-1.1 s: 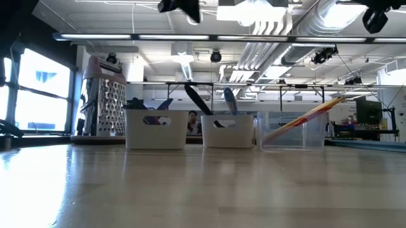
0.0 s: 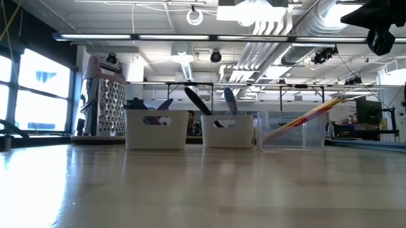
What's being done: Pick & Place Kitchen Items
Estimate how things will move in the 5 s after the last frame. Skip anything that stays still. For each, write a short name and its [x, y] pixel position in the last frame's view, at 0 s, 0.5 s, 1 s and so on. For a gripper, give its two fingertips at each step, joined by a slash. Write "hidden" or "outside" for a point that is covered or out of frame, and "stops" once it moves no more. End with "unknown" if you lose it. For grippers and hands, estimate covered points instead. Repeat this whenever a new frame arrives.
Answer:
robot's left gripper: outside outside outside outside [125, 7]/[125, 7] [119, 7]/[119, 7] [99, 3]/[99, 3] [83, 13]/[83, 13] [73, 38]/[73, 38] [84, 54]/[84, 54] [84, 54]/[84, 54]
robot's right gripper: [343, 17]/[343, 17] [342, 57]/[342, 57] [334, 67]/[334, 67] [330, 75]/[330, 75] [333, 60]/[333, 60] [332, 40]/[332, 40] [324, 65]/[324, 66] stops

